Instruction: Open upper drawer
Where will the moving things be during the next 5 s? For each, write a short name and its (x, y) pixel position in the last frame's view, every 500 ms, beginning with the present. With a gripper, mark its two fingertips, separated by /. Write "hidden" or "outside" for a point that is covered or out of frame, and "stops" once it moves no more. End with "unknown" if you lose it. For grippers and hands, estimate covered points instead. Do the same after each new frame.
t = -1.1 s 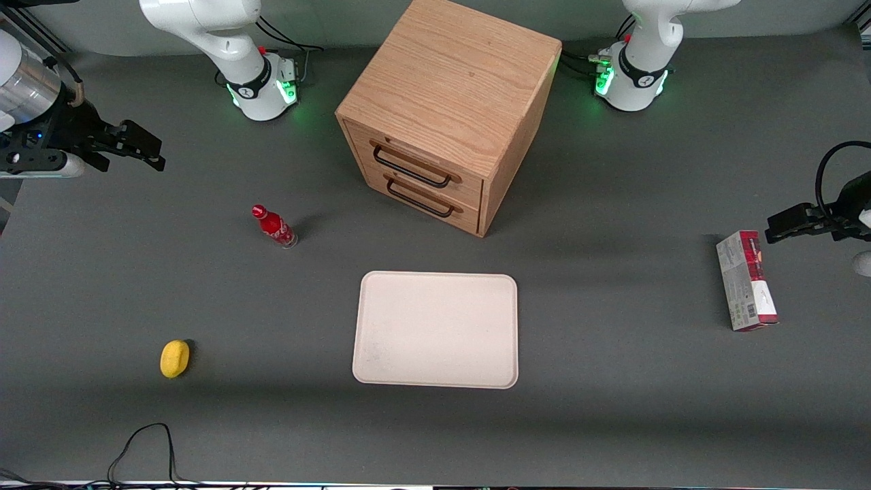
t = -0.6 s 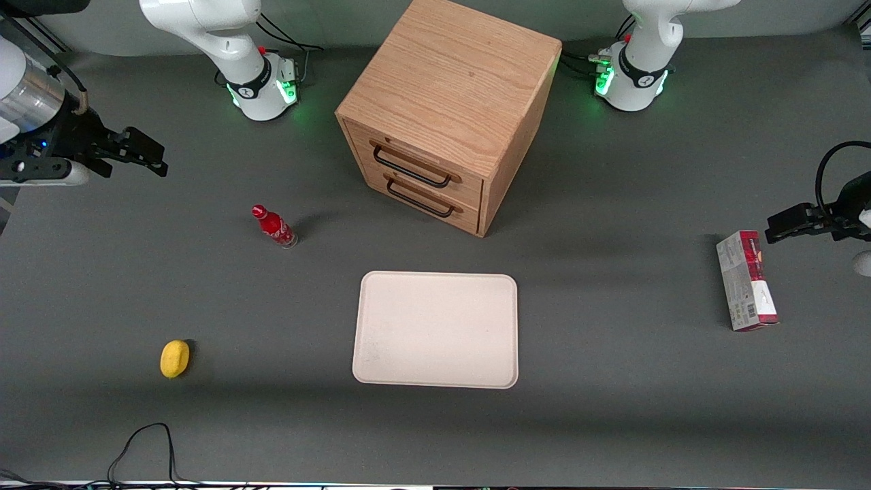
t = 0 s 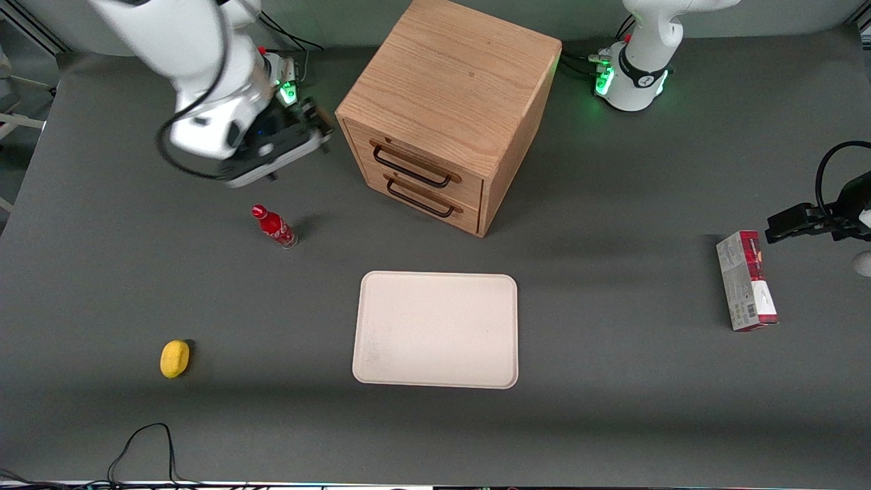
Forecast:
wooden upper drawer with black handle: (438, 118) (438, 118) (438, 118) (438, 118) (426, 140) (405, 176) (388, 206) (385, 209) stops
gripper: (275, 175)/(323, 150) (355, 155)/(387, 114) (385, 193)/(408, 155) (387, 202)/(408, 165) (386, 217)/(406, 180) (357, 266)/(376, 227) (321, 310)/(341, 270) (306, 325)/(330, 284) (215, 309)/(254, 267) (120, 212)/(169, 197) (106, 164)/(158, 159)

